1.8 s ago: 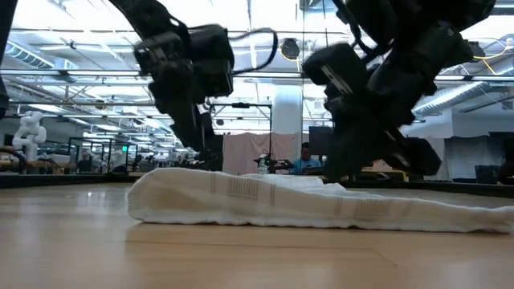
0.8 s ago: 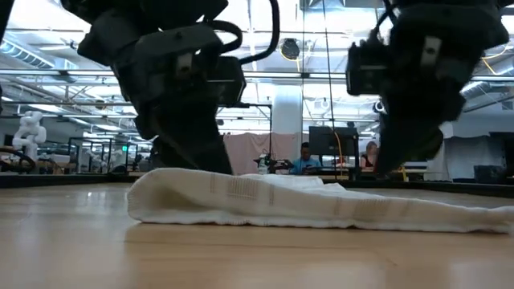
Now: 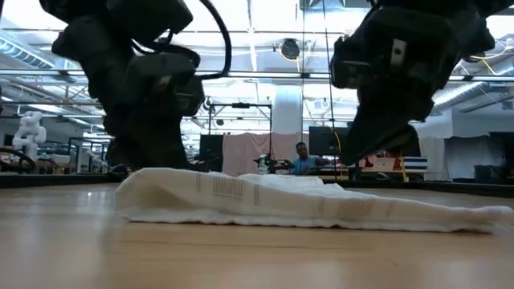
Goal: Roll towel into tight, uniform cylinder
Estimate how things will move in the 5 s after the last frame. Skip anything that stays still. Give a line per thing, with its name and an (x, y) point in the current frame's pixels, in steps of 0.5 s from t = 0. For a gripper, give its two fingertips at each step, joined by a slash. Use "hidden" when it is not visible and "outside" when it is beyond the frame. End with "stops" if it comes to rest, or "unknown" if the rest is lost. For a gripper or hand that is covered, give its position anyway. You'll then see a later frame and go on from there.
white towel with beige stripes: (300, 202) (315, 205) stops
robot's left gripper: (178, 193)/(188, 182) (195, 170)/(205, 144) (200, 166)/(210, 143) (220, 87)/(228, 60) (232, 50)/(238, 17) (172, 25)/outside (142, 37)/outside (218, 53)/(210, 22) (275, 73)/(292, 45) (296, 74)/(320, 41) (276, 91)/(292, 75)
robot's right gripper: (342, 160)/(342, 163) (376, 201)/(376, 203) (383, 201)/(382, 203) (375, 84)/(373, 90) (443, 62)/(436, 68) (487, 40)/(441, 65) (445, 48)/(411, 82) (474, 86)/(413, 89) (463, 89)/(403, 98) (507, 93)/(432, 108) outside/(506, 75)

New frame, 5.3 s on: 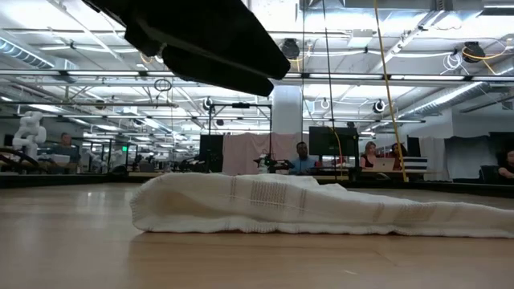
white towel with beige stripes: (316, 208) (316, 208) (316, 208) (316, 208) (316, 208) (316, 208) (316, 208) (312, 209) (305, 212) (323, 212) (326, 211)
robot's left gripper: (272, 89)/(286, 70) (238, 130)/(226, 130) (229, 134)/(213, 143) (192, 155)/(159, 179) (187, 159)/(131, 196) (192, 146)/(131, 171) (180, 134)/(110, 153) (187, 127)/(132, 146) (183, 132)/(126, 153) (198, 178)/(142, 236) (209, 189)/(167, 234)
robot's right gripper: outside outside outside outside outside outside/(476, 159) outside/(491, 183) outside/(504, 246) outside outside outside

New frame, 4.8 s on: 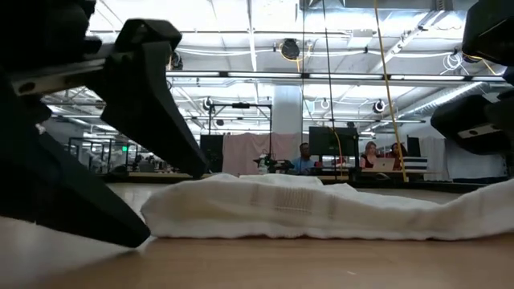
white towel with beige stripes: (325, 211) (328, 211) (349, 195) (371, 161) (365, 116) (363, 161) (362, 152) (363, 148) (341, 104) (337, 120) (344, 163)
robot's left gripper: (205, 170)/(148, 231) (206, 224)/(174, 252) (199, 223)/(198, 224) (238, 193)/(238, 193) (254, 30)/(254, 28) (244, 127)/(243, 126) (205, 17)/(201, 10) (239, 103)/(237, 99) (213, 42)/(210, 35) outside (237, 115)/(235, 111)

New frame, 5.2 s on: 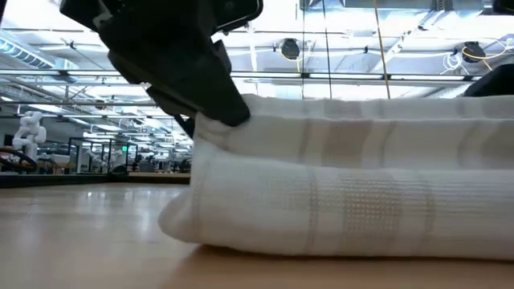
white towel with beige stripes: (347, 180) (345, 194) (343, 200) (341, 205) (341, 207) (341, 208) stops
robot's left gripper: (242, 122)/(241, 119) (246, 141)/(245, 138) (249, 141)/(248, 138) (257, 147)/(254, 124) (224, 76)/(212, 37) (266, 100)/(260, 83) (244, 165)/(243, 164) (253, 92)/(252, 82) (273, 56)/outside (262, 55)/outside (232, 32)/outside

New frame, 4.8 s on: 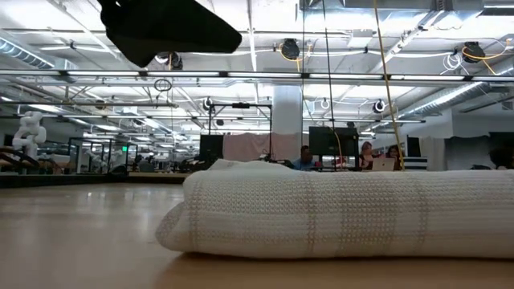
robot's left gripper: (239, 41)/outside (224, 44)/outside (223, 79)/(157, 7) (242, 97)/(211, 59) (238, 99)/(197, 45) (246, 172)/(204, 197) (238, 221)/(213, 266) (237, 222)/(220, 262) (236, 222)/(219, 263) (237, 218)/(226, 258) (240, 197)/(232, 224)

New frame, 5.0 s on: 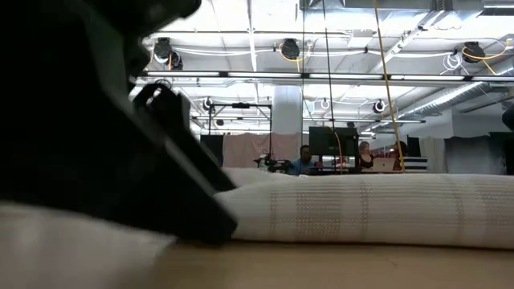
white towel with beige stripes: (331, 209) (331, 208) (331, 208) (333, 210) (333, 206) (319, 208) (315, 178) (329, 184) (341, 192) (346, 193) (348, 193)
robot's left gripper: (240, 197)/(232, 224) (254, 162)/(249, 178) (252, 172)/(234, 195) (237, 223)/(221, 250) (219, 252)/(217, 254) (203, 227)/(200, 223) (202, 205)/(200, 194) (215, 123)/(213, 109) (228, 176)/(229, 167) (242, 181)/(244, 174) (242, 182)/(244, 175)

